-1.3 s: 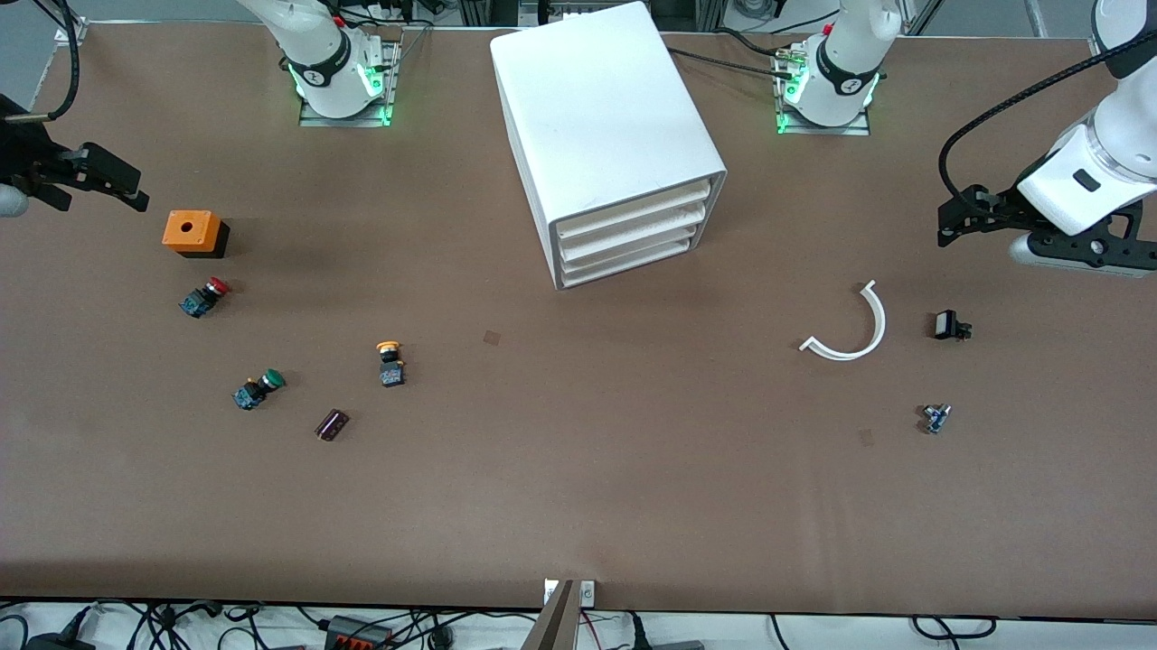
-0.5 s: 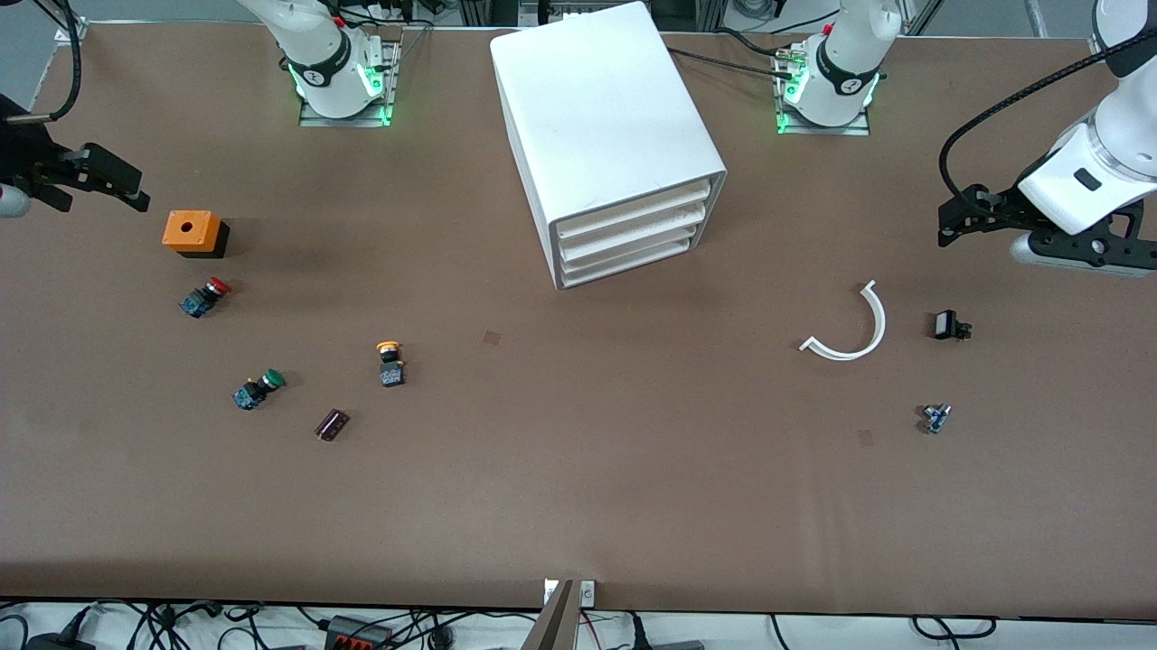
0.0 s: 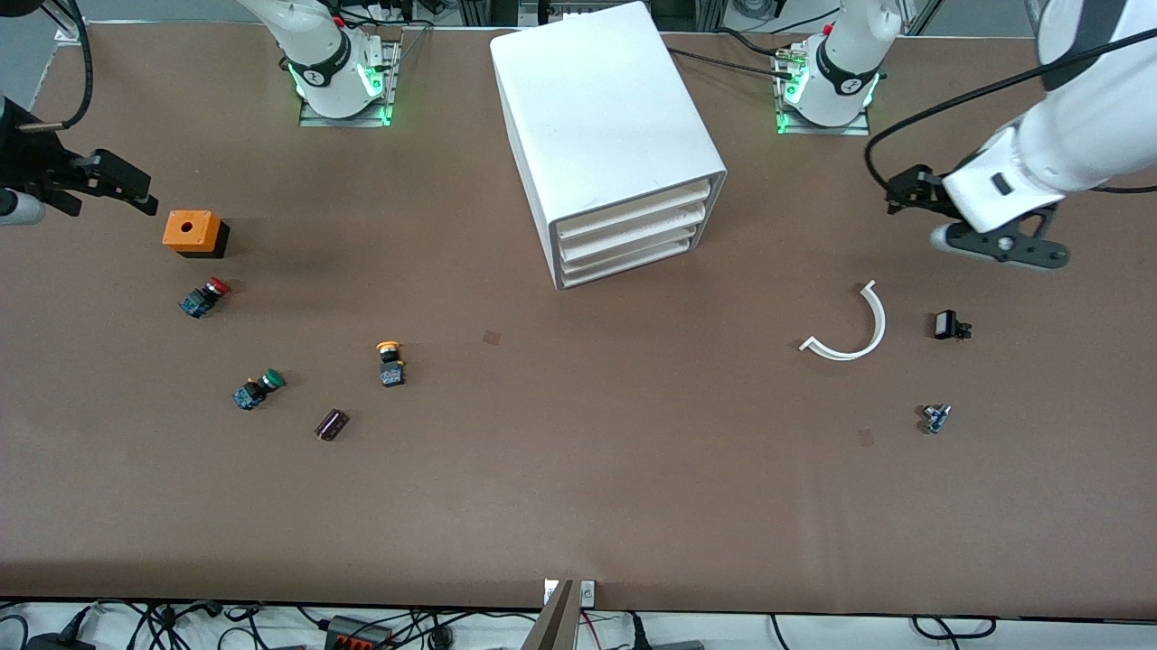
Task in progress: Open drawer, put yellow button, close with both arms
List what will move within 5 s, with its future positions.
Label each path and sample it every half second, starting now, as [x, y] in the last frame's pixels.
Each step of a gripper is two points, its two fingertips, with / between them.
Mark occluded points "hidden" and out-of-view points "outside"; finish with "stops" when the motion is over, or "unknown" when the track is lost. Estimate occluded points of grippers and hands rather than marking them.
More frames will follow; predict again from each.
yellow push button: [390, 363] [390, 363] [390, 363] [390, 363] [390, 363] [390, 363] [390, 363] [390, 363] [381, 372] [405, 362] [464, 317]
white drawer: [629, 206] [629, 206] [629, 206] [629, 206] [629, 206] [629, 206] [637, 228] [645, 240] stops
robot's left gripper: [891, 208]/[956, 222] [789, 187]/[836, 208] [714, 221]/[734, 249] [683, 203]/[691, 226] [668, 198]/[672, 209] [669, 204]/[670, 209] [680, 248]/[681, 253] [694, 273]/[698, 287] [735, 288]/[753, 309] [798, 311]/[842, 333] [887, 330]/[954, 352]
robot's right gripper: [81, 210]/[152, 210] [134, 243]/[201, 239] [241, 311]/[300, 302] [312, 356]/[365, 344] [344, 374]/[392, 362] [368, 377]/[415, 365] [372, 375]/[418, 363] [371, 373]/[404, 365] [373, 381]/[395, 376] [383, 384]/[408, 376] [443, 315]/[471, 302]

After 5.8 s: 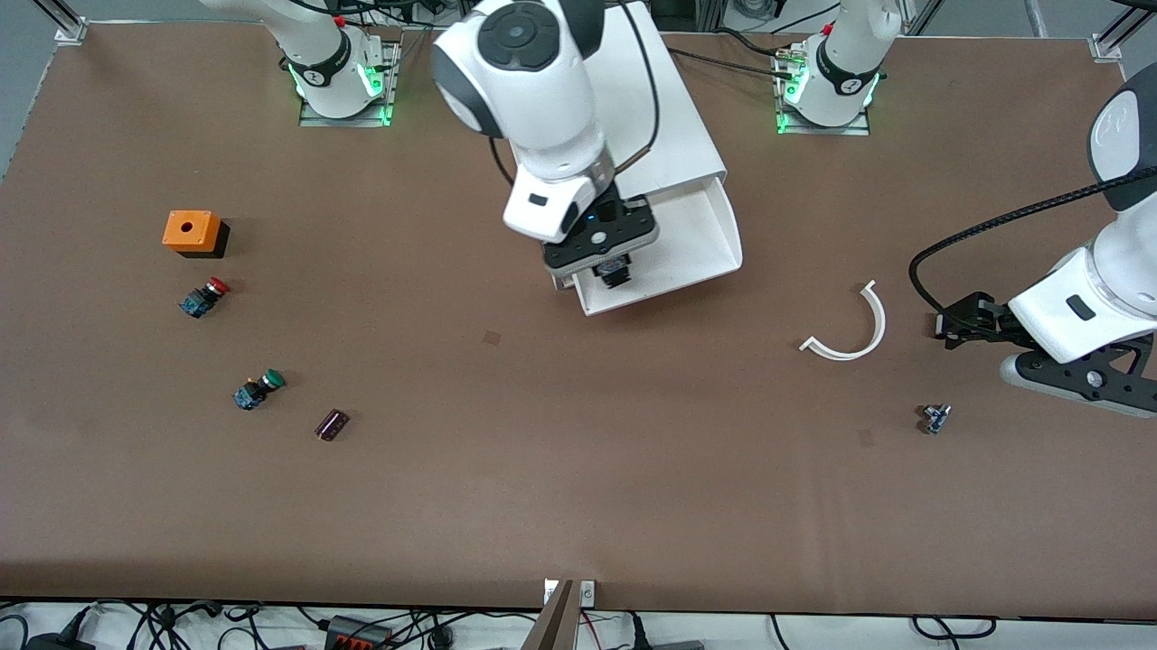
yellow push button: [613, 264] [642, 255] [644, 255] [642, 253] [642, 255] [642, 255] [640, 253] [640, 253] [640, 253] hidden hidden
white drawer: [647, 244] [647, 244] [647, 244] [647, 244] [647, 244] [647, 244] [647, 244] [647, 244] [647, 244] [634, 218] [630, 210]
robot's left gripper: [950, 343]/[1029, 363] [953, 344]/[1033, 362] [954, 344]/[1034, 362] [955, 345]/[1035, 362] [955, 345]/[1035, 362] [941, 344]/[1017, 351] [843, 325]/[905, 327] [697, 328]/[754, 323] [649, 310]/[702, 302] [624, 272]/[676, 265] [614, 237]/[666, 232]
robot's right gripper: [596, 273]/[624, 262] [628, 265]/[654, 255] [629, 263]/[655, 256] [627, 260]/[652, 253] [623, 263]/[666, 251] [611, 268]/[670, 254] [486, 310]/[552, 311] [348, 350]/[413, 355] [226, 357]/[290, 363] [127, 330]/[193, 342] [67, 302]/[137, 312]

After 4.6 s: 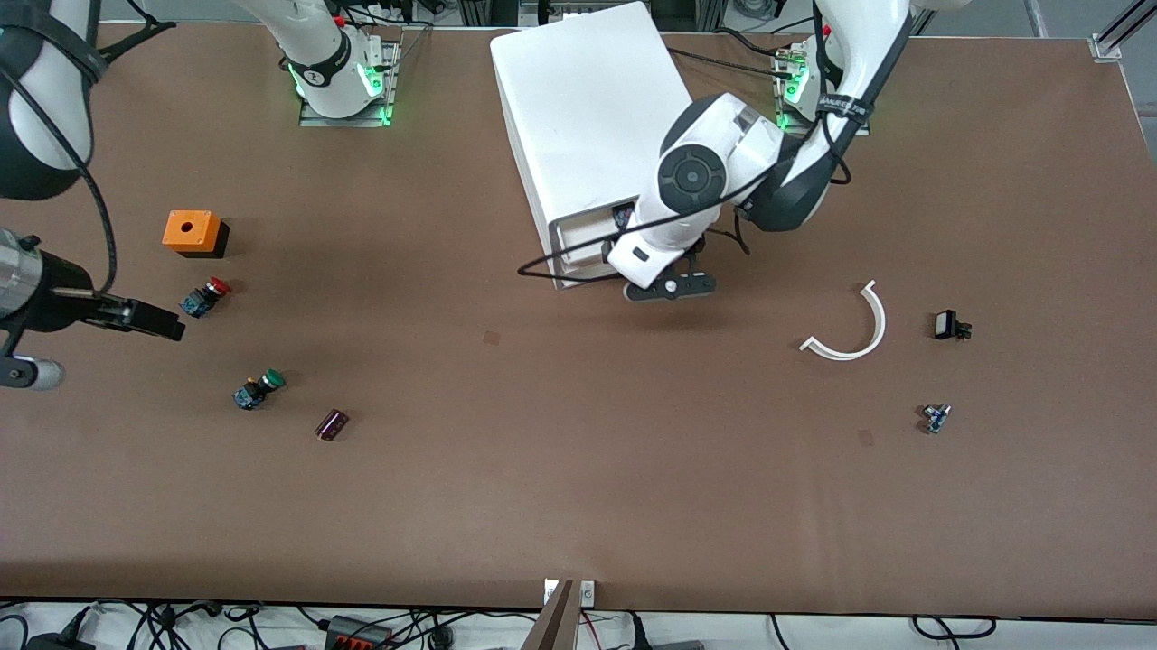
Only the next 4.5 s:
robot's left gripper: [619, 259]/[671, 253] [612, 234]/[664, 230] [618, 240]/[670, 235] [714, 290]/[772, 288] [859, 303]/[922, 310] [949, 262]/[1023, 271] [933, 245]/[1005, 254] stops
robot's right gripper: [111, 320]/[177, 332] [46, 294]/[117, 303] [15, 275]/[92, 281] [35, 250]/[110, 255] [57, 228]/[129, 233] [69, 211]/[140, 214] stops

